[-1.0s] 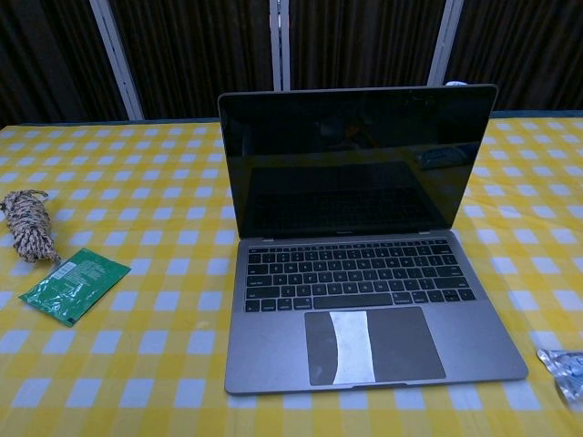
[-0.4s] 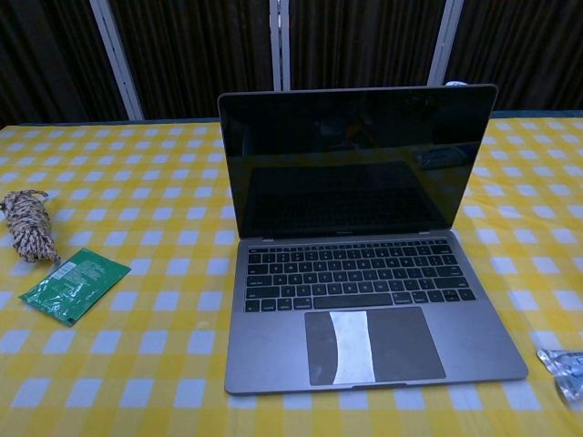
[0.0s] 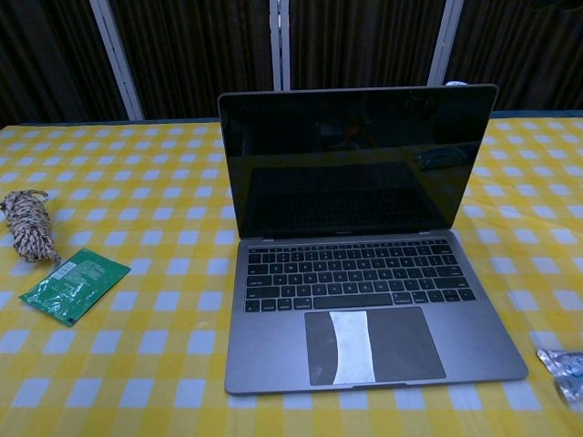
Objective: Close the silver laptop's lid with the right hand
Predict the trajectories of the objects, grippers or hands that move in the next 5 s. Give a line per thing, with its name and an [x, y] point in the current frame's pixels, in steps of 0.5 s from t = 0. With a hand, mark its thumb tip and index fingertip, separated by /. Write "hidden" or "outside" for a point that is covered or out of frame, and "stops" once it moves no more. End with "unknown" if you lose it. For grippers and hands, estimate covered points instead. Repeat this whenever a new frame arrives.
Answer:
silver laptop: [363, 243] [363, 243] [363, 243] [363, 251] [367, 296] [369, 315] [368, 318] stops
silver and black robot hand: outside [514, 15]/[438, 56] [473, 69]/[404, 85] [467, 84]/[404, 104] [481, 140]/[406, 179] [486, 217]/[404, 258] [480, 294]/[395, 323] [480, 343]/[396, 364] [500, 295]/[407, 310] [526, 201]/[419, 212] outside

